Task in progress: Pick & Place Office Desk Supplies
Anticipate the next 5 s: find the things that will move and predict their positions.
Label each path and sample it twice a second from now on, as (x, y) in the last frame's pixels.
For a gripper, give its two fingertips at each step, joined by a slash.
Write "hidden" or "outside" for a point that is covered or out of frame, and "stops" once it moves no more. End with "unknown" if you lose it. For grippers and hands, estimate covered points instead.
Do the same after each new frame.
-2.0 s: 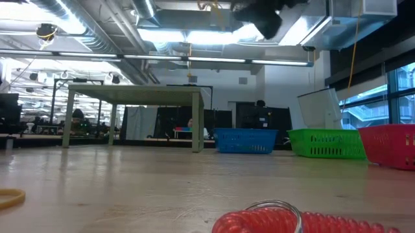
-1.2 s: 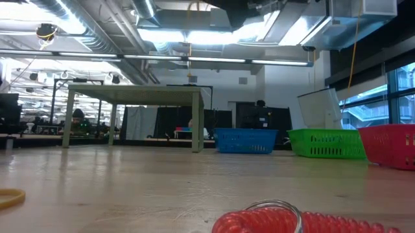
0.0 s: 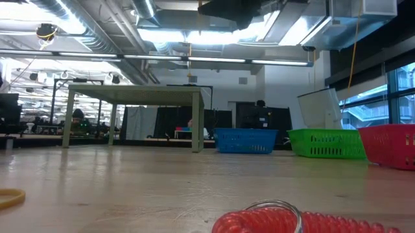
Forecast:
thin yellow rubber band: (200, 17) (206, 14) (203, 14) (199, 14) (205, 15) (208, 16) (230, 24) (278, 52) (315, 91) (316, 94) (316, 100)
robot's left gripper: outside outside outside outside outside outside outside (194, 33)/(197, 24) (193, 29)/(194, 19) stops
robot's right gripper: outside/(199, 11) (198, 3)/(201, 16) (198, 2)/(201, 16) outside/(200, 12) outside/(198, 5) outside (209, 7)/(209, 7) (271, 58)/(271, 58) (312, 80)/(312, 80) (316, 82)/(316, 82) (315, 88)/(315, 88)

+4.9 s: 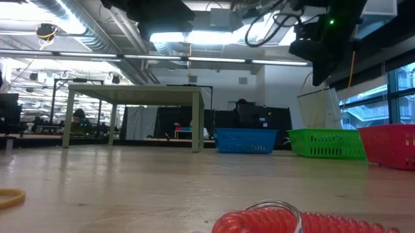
thin yellow rubber band: (314, 98) (321, 106) (327, 113) (333, 121) hidden hidden hidden hidden hidden hidden hidden
robot's left gripper: (193, 28)/(194, 18) (192, 31)/(193, 22) (192, 31)/(193, 22) (191, 32)/(192, 23) (188, 38)/(189, 30) (184, 42)/(185, 34) (184, 40)/(184, 32) (189, 28)/(190, 19) stops
robot's right gripper: (315, 85)/(315, 85) (316, 99)/(317, 99) (324, 104)/(330, 98) (338, 110)/(345, 104) (378, 104)/(383, 102) outside outside outside outside outside outside

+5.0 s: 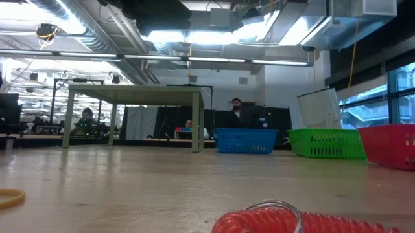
thin yellow rubber band: (271, 5) hidden hidden (288, 61) (316, 93) (320, 114) hidden hidden hidden hidden hidden
robot's left gripper: (191, 25)/(191, 17) (190, 25)/(191, 17) (190, 26)/(191, 17) (190, 26)/(191, 17) (189, 26)/(189, 17) (189, 26)/(189, 17) (189, 26)/(189, 17) (115, 10)/outside outside outside outside
robot's right gripper: outside outside outside (289, 45)/(289, 45) (321, 76)/(321, 76) (327, 107)/(328, 107) (323, 113)/(328, 110) (294, 85)/(303, 86) (275, 53)/(282, 60) stops

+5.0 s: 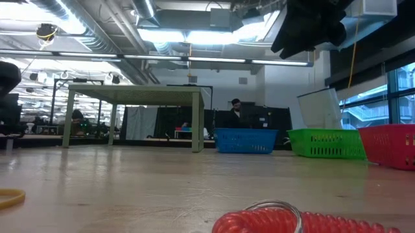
blue rubber band: hidden (8, 129) hidden hidden hidden hidden hidden hidden hidden (326, 122) hidden
robot's left gripper: outside (19, 103)/(19, 103) outside outside outside outside outside outside outside outside outside
robot's right gripper: (274, 51)/(281, 57) (269, 47)/(277, 54) (259, 39)/(267, 47) (224, 20)/(230, 28) outside outside outside outside (276, 73)/(276, 73) (313, 117)/(313, 117) (313, 122)/(320, 119)

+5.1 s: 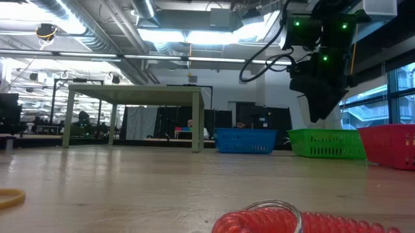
yellow rubber band: (10, 198) (10, 198) (10, 198) (14, 203) (26, 198) (42, 183) (58, 167) (156, 77) (174, 8) hidden hidden
robot's left gripper: outside (115, 58)/(87, 40) (44, 71)/outside outside outside outside (68, 156)/(68, 156) (158, 4)/(157, 4) outside outside outside
robot's right gripper: (312, 122)/(321, 119) (308, 121)/(317, 118) (296, 117)/(306, 116) (293, 117)/(303, 117) (293, 117)/(303, 117) (293, 117)/(303, 117) (293, 117)/(303, 117) (278, 108)/(287, 110) (242, 32)/(238, 51) outside outside

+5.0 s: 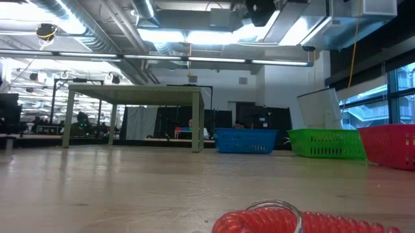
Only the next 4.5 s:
yellow rubber band: hidden (215, 3) (215, 4) (216, 5) (215, 9) (222, 16) (287, 75) (314, 108) (321, 120) hidden
robot's left gripper: outside outside outside outside outside outside (207, 30)/(205, 21) stops
robot's right gripper: outside outside outside outside outside outside (270, 64)/(270, 64) (308, 98)/(309, 98) (311, 107)/(320, 105) (316, 110)/(324, 111)

